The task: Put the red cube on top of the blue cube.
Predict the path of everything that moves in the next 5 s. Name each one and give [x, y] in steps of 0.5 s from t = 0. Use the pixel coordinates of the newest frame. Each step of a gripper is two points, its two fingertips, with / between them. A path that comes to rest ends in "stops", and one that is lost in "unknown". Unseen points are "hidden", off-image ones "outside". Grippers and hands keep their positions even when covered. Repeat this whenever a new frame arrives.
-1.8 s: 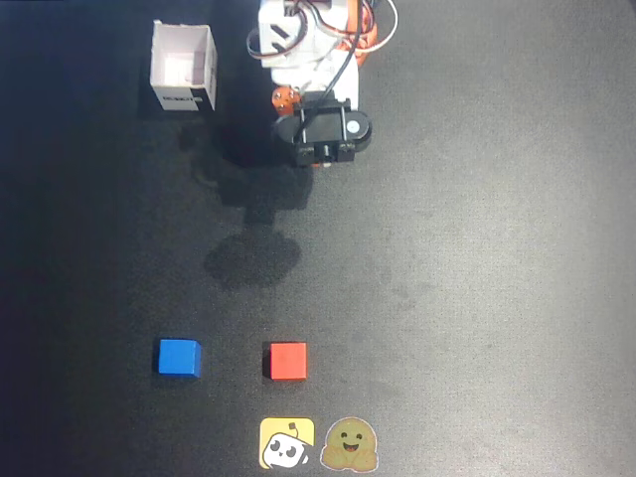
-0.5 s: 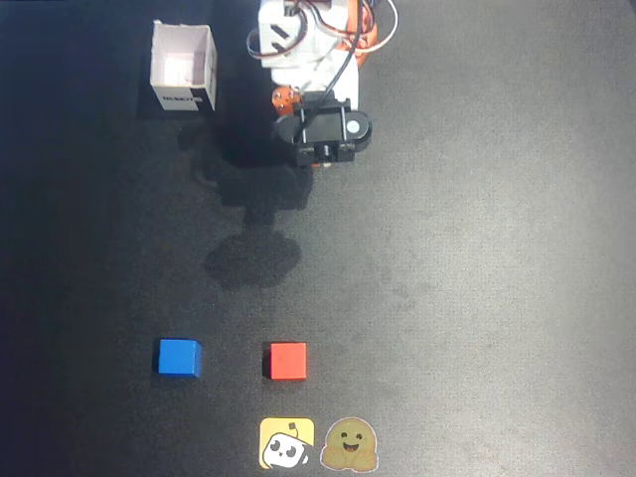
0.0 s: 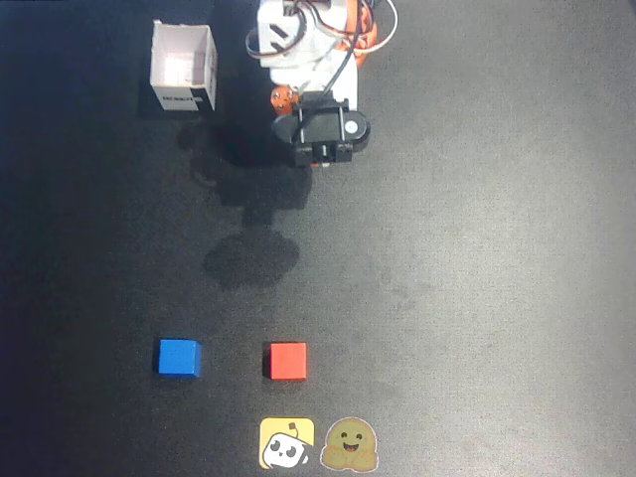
gripper: [319, 161]/[319, 161] [319, 161]/[319, 161] [319, 168]/[318, 168] [310, 242]/[272, 241] [303, 307]/[254, 306] [309, 331]/[248, 328] [321, 350]/[260, 347] [318, 358]/[259, 355] [319, 361]/[262, 356] [319, 360]/[283, 357] [319, 360]/[293, 357]

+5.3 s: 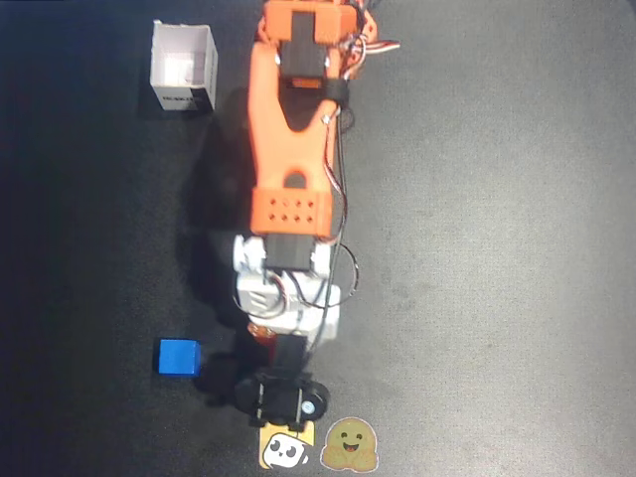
red cube: [285, 350] [263, 335] [197, 312] [185, 318] [173, 324] [167, 332] [169, 341] [171, 344] [173, 346] stops
gripper: [307, 346]/[282, 342] [282, 331]/[256, 324] [221, 312]/[196, 301] [172, 302]/[147, 290] [182, 313]/[157, 303] [184, 337]/[158, 328] [188, 346]/[163, 337] [191, 346]/[166, 337] [191, 348]/[166, 339] [192, 352]/[166, 342] [191, 354]/[150, 337]

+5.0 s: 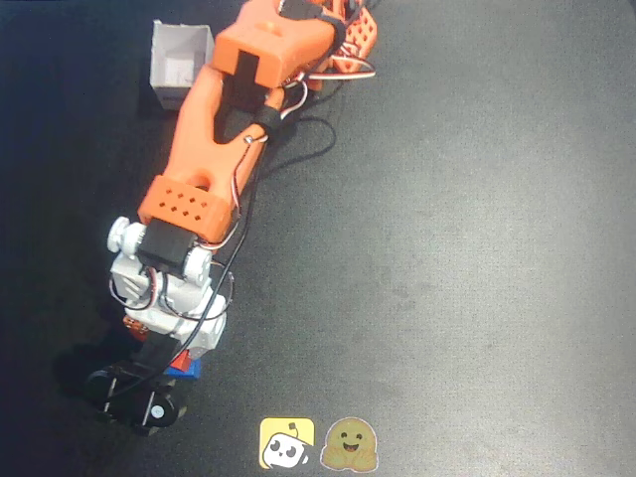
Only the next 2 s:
gripper: [191, 354]/[150, 337] [193, 362]/[150, 346] [197, 338]/[153, 323] [235, 295]/[230, 294] [295, 237]/[295, 237]

